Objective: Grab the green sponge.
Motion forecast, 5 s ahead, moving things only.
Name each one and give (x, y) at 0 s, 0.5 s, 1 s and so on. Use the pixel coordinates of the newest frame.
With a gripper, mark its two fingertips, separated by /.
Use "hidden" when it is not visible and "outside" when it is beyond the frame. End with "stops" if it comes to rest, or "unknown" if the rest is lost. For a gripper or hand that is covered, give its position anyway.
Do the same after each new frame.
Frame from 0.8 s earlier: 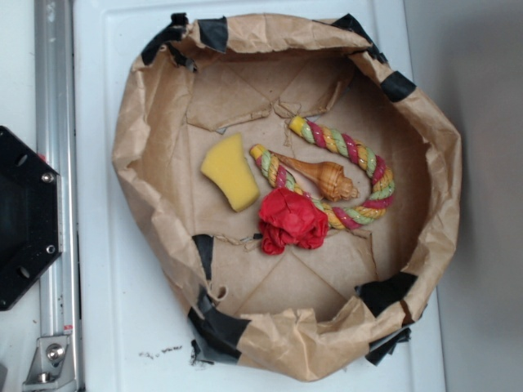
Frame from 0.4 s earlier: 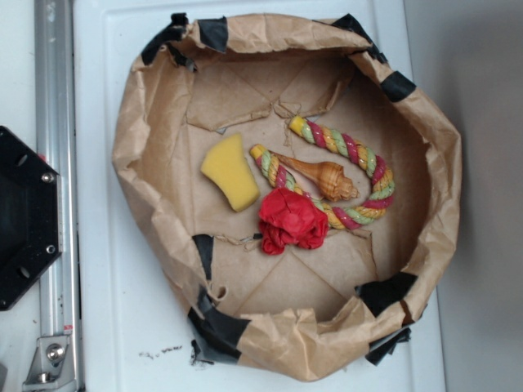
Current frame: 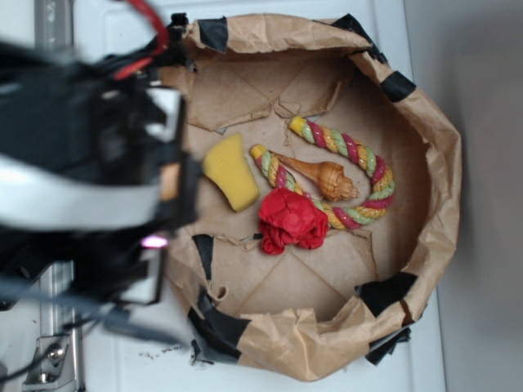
yellow-green sponge: (230, 172) hidden (230, 172) (235, 188) (235, 194) (235, 195) (235, 195) hidden (244, 185) (251, 177) (264, 163)
crumpled red paper ball: (292, 221) (292, 221) (292, 221) (292, 221) (298, 229) (302, 233) (302, 233) (302, 233) (302, 231) stops
black robot gripper: (167, 110)/(144, 279) (226, 126)/(202, 218) (232, 139)/(212, 202) (225, 154)/(211, 196) (252, 139)/(241, 187) (278, 139)/(261, 214) (274, 148)/(241, 212) (253, 163)/(219, 217) (255, 170)/(237, 207) (266, 163)/(254, 192) (278, 149)/(265, 176)

